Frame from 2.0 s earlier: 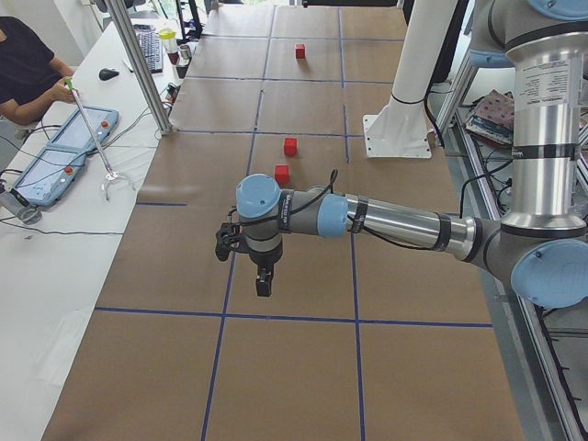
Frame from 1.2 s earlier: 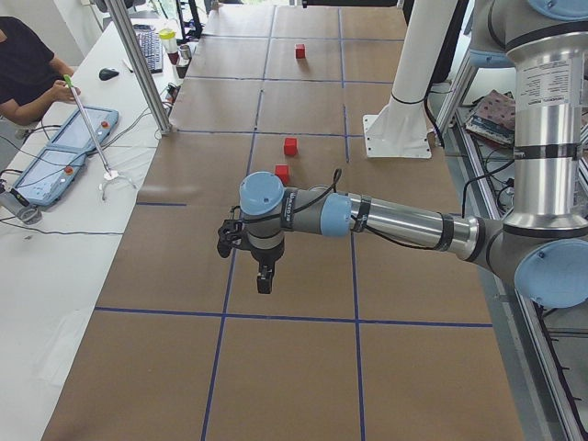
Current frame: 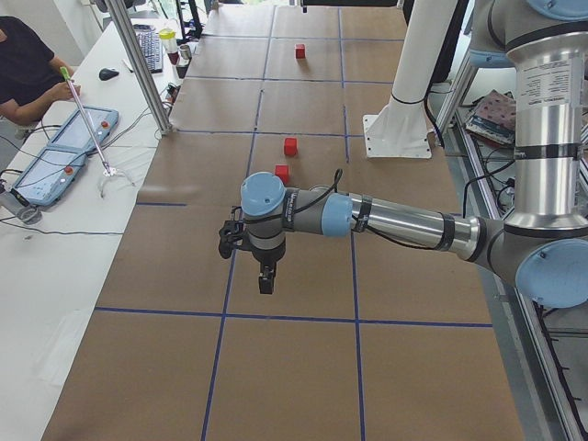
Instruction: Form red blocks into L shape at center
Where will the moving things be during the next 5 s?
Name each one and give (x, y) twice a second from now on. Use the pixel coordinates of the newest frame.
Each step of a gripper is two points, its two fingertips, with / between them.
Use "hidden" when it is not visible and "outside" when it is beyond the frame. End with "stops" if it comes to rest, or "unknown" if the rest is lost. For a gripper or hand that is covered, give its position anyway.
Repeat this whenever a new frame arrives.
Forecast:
red cube: (300, 51) (300, 51) (300, 51) (300, 51) (300, 51) (300, 51) (298, 52) (296, 52) (296, 60) (297, 82) (299, 105)
robot's left gripper: (269, 290)/(274, 259) (269, 288)/(274, 257) (268, 284)/(273, 253) (268, 283)/(273, 252) (271, 282)/(277, 251) stops
robot's right gripper: (305, 10)/(303, 4) (301, 23)/(298, 16) (297, 37)/(293, 29) (296, 45)/(293, 36) (298, 46)/(296, 37) (301, 49)/(299, 41) (301, 52)/(299, 44) (301, 52)/(299, 46) (294, 58)/(293, 53) (296, 82)/(296, 78) (303, 108)/(302, 102)

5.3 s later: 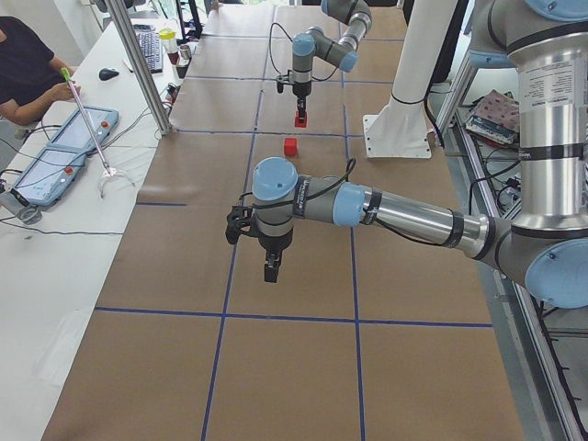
red cube: (300, 119) (302, 124) (303, 128) stops
robot's left gripper: (273, 279)/(278, 248) (272, 278)/(278, 248) (272, 277)/(278, 247) (272, 277)/(278, 247) (273, 277)/(278, 247) (273, 277)/(279, 247) (272, 275)/(279, 245) (272, 247)/(280, 221) (275, 194)/(282, 171) (282, 160)/(287, 140) (287, 150)/(291, 133)
robot's right gripper: (301, 122)/(300, 115) (301, 130)/(302, 123) (302, 131)/(303, 124) (304, 133)/(304, 125) (304, 134)/(305, 126) (304, 134)/(305, 124) (300, 129)/(301, 117) (290, 104)/(293, 94) (287, 85)/(291, 76) (285, 71)/(290, 63) (286, 65)/(291, 57)

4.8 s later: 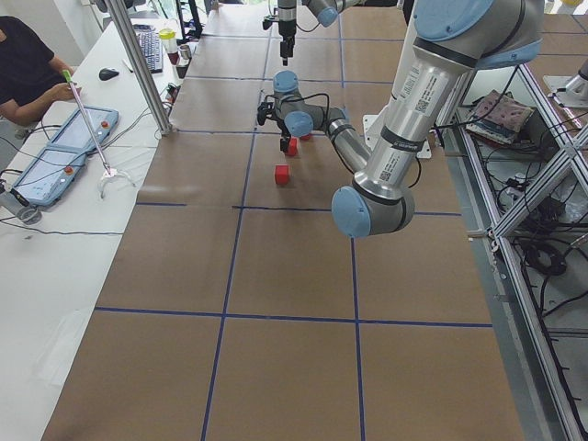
red cube: (290, 146) (290, 146) (290, 146) (290, 146) (290, 142) (288, 131) (290, 130) (292, 129) stops
robot's left gripper: (286, 152)/(290, 134) (290, 150)/(294, 134) (291, 151)/(292, 136) (288, 151)/(289, 139) (288, 148)/(288, 139) (286, 136)/(286, 127) (287, 132)/(287, 124) (289, 132)/(290, 124) (290, 132)/(290, 124) (292, 133)/(293, 125) (294, 133)/(295, 125)

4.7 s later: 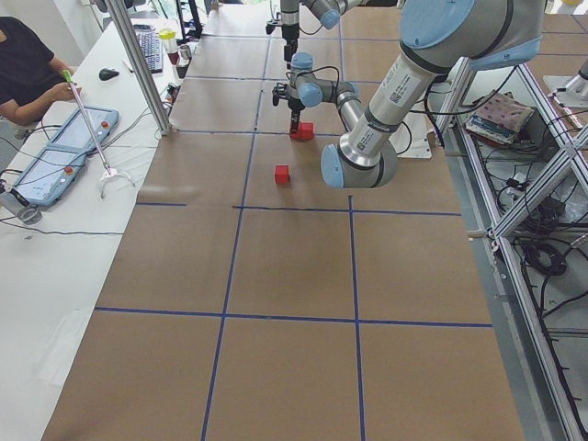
robot's left gripper: (293, 133)/(294, 125) (294, 133)/(295, 125) (295, 133)/(295, 124) (295, 135)/(296, 126) (296, 134)/(297, 122) (295, 128)/(296, 113) (281, 141)/(284, 126) (272, 162)/(274, 146) (272, 176)/(273, 160) (276, 180)/(278, 163) (280, 181)/(282, 166)

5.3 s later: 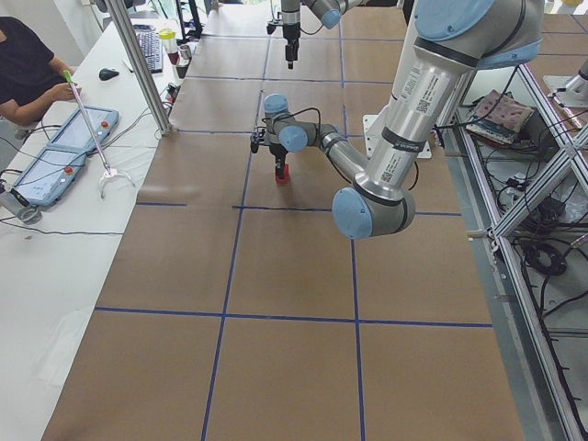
red cube: (282, 175) (280, 159) (281, 147) (288, 144) (291, 141) (293, 140) (294, 139) stops
robot's left gripper: (281, 179)/(282, 167) (279, 163)/(277, 153) (285, 152)/(276, 145) (295, 147)/(283, 144) (299, 146)/(287, 144) (298, 142)/(286, 141) (298, 141)/(286, 141) (301, 141)/(289, 141) stops

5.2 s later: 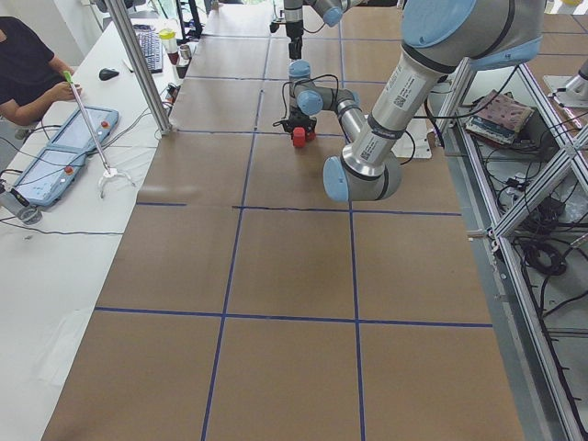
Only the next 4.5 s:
robot's left gripper: (305, 139)/(293, 139) (308, 137)/(288, 137) (301, 125)/(281, 124) (299, 123)/(278, 117) (297, 142)/(279, 130) (286, 174)/(274, 156) (266, 222)/(264, 199) (247, 279)/(254, 251) (262, 310)/(271, 278) (267, 313)/(276, 280)
robot's right gripper: (295, 67)/(299, 59) (295, 67)/(299, 59) (295, 66)/(299, 58) (295, 59)/(299, 51) (292, 42)/(295, 34) (295, 23)/(297, 15) (300, 14)/(300, 6) (302, 8)/(302, 0) stops

